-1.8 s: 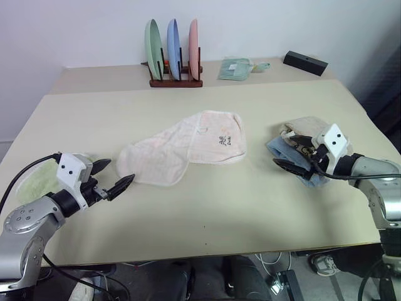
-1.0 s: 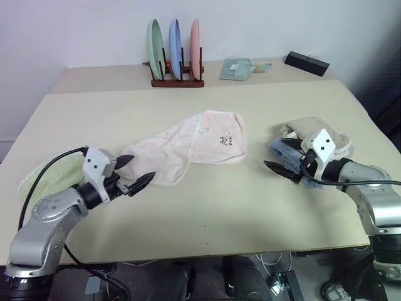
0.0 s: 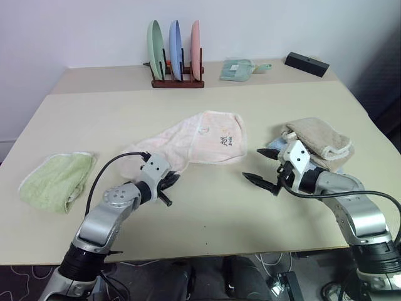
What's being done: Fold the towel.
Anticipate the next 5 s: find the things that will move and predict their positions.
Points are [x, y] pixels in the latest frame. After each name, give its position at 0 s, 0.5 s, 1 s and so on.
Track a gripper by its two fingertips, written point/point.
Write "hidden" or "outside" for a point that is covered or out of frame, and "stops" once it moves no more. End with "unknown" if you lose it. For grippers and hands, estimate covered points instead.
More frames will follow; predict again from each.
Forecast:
pink towel: [184, 147] [174, 158] [162, 173] [158, 176] [157, 176] [169, 127] [180, 123] [188, 164] [188, 170] [175, 98] [189, 152]
left gripper: [176, 172]/[180, 175] [145, 198]/[150, 201] [124, 224]/[128, 227] [119, 230]/[124, 234] [120, 229]/[125, 233] [95, 129]/[98, 132] [93, 122]/[95, 124] [103, 188]/[106, 190] [102, 170]/[106, 172] [78, 93]/[81, 96] [99, 170]/[103, 172]
right gripper: [256, 150]/[242, 173] [253, 129]/[239, 153] [237, 116]/[230, 142] [217, 115]/[217, 141] [216, 123]/[216, 131] [250, 81]/[250, 83] [265, 105]/[265, 107] [278, 169]/[278, 172] [281, 152]/[281, 156] [281, 76]/[281, 80] [284, 158]/[284, 162]

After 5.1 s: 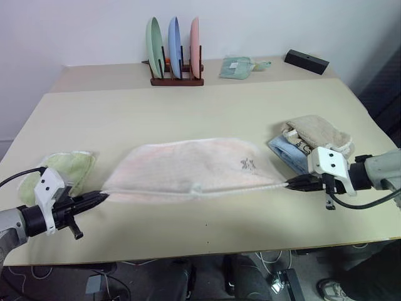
pink towel: [193, 170] [196, 179] [190, 171] [187, 166] [188, 166] [188, 166] [188, 165] [195, 164] [188, 170] [180, 171] [177, 171]
left gripper: [105, 193]/[110, 194] [110, 200]/[114, 202] [112, 176]/[115, 178] [116, 160]/[123, 165] [143, 163]/[152, 177] [171, 167]/[181, 188] [186, 171]/[197, 198] [180, 171]/[193, 197] [175, 166]/[189, 189] [175, 168]/[189, 191] [160, 166]/[177, 187]
right gripper: [285, 182]/[284, 186] [292, 179]/[291, 183] [275, 152]/[275, 156] [265, 136]/[264, 142] [261, 144]/[262, 151] [257, 153]/[259, 161] [252, 148]/[255, 155] [268, 152]/[270, 157] [241, 159]/[242, 162] [208, 170]/[206, 178] [210, 160]/[208, 167]

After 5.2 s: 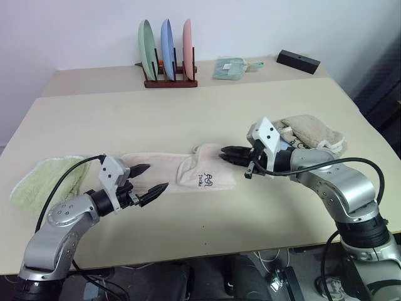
left gripper: [150, 165]/[169, 183] [143, 180]/[164, 194] [140, 188]/[153, 198] [137, 177]/[137, 183] [130, 163]/[130, 168] [133, 168]/[134, 172] [165, 179]/[168, 182] [187, 184]/[193, 189] [169, 167]/[180, 176] [163, 157]/[166, 159] [168, 164]/[171, 166]
right gripper: [221, 149]/[219, 155] [204, 163]/[203, 165] [210, 150]/[206, 165] [218, 134]/[209, 163] [215, 136]/[207, 164] [217, 138]/[208, 167] [222, 137]/[212, 165] [225, 136]/[215, 163] [220, 139]/[212, 159] [190, 155]/[189, 157] [190, 169]/[189, 172]

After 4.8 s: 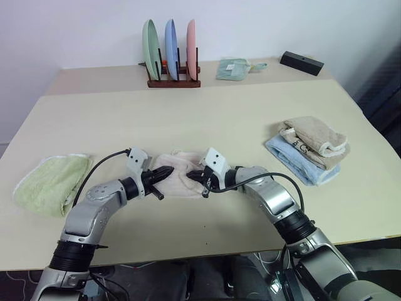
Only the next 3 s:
pink towel: [180, 175] [182, 175] [185, 176] [187, 177] [126, 121] [63, 164] [56, 170]
left gripper: [171, 167]/[174, 169] [164, 161]/[166, 162] [172, 168]/[171, 172] [180, 176]/[175, 182] [117, 119]/[117, 122] [54, 167]/[55, 172] [33, 169]/[35, 176]
right gripper: [187, 173]/[186, 176] [195, 163]/[194, 167] [206, 158]/[202, 175] [217, 152]/[211, 183] [219, 152]/[212, 182] stops

